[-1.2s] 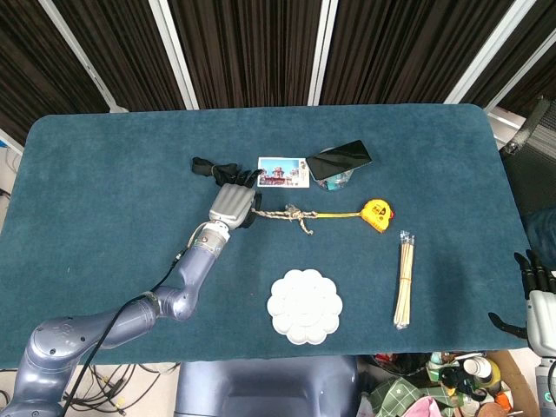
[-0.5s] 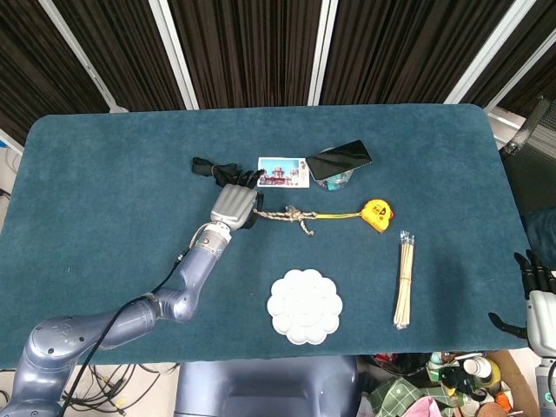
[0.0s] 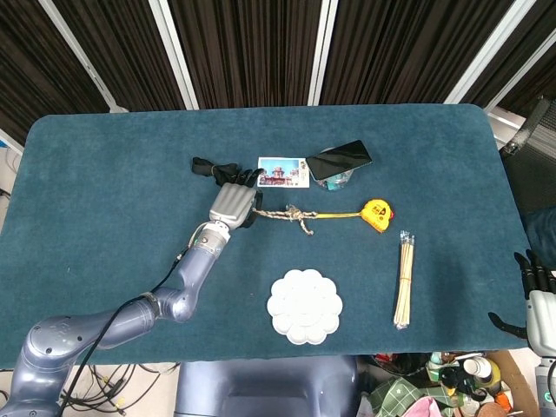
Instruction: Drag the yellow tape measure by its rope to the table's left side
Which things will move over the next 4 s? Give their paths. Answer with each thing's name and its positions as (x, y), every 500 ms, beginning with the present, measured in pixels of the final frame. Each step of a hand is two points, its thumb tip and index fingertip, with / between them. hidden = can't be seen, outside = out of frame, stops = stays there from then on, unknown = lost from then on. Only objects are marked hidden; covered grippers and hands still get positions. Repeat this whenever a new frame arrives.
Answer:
yellow tape measure: (377, 215) (377, 215) (341, 207) (266, 208) (205, 218) (165, 232) (152, 237) stops
knotted beige rope: (290, 215) (290, 215) (255, 208) (177, 216) (107, 240) (62, 256) (69, 261) (121, 270) (138, 274)
left robot hand: (255, 213)/(259, 207) (255, 214)/(259, 208) (219, 207)/(222, 201) (139, 217)/(142, 211) (65, 247)/(67, 241) (15, 266)/(16, 260) (39, 258)/(40, 251) (109, 251)/(120, 210) (104, 252)/(110, 191)

